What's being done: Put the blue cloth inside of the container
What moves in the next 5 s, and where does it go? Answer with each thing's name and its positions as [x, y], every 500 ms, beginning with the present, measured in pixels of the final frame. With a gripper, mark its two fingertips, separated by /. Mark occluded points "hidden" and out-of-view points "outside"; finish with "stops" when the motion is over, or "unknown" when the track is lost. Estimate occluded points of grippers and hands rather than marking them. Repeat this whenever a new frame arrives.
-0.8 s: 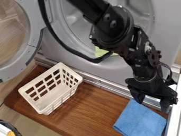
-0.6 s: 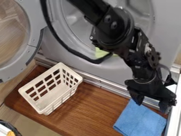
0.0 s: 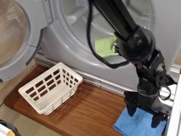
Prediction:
blue cloth: [140, 122] [141, 122] [143, 123] [145, 125] [140, 133] [115, 119] [88, 103] [65, 89] [56, 88] [54, 91] [56, 96]
black robot gripper: [131, 116]/[154, 127] [132, 120]/[152, 131] [139, 121]/[151, 128] [144, 122]/[150, 126] [134, 131]/[141, 135] [108, 110]/[115, 115] [82, 94]/[88, 99] [57, 83]/[63, 87] [48, 82]/[54, 86] [48, 87]/[54, 90] [51, 92]/[61, 94]

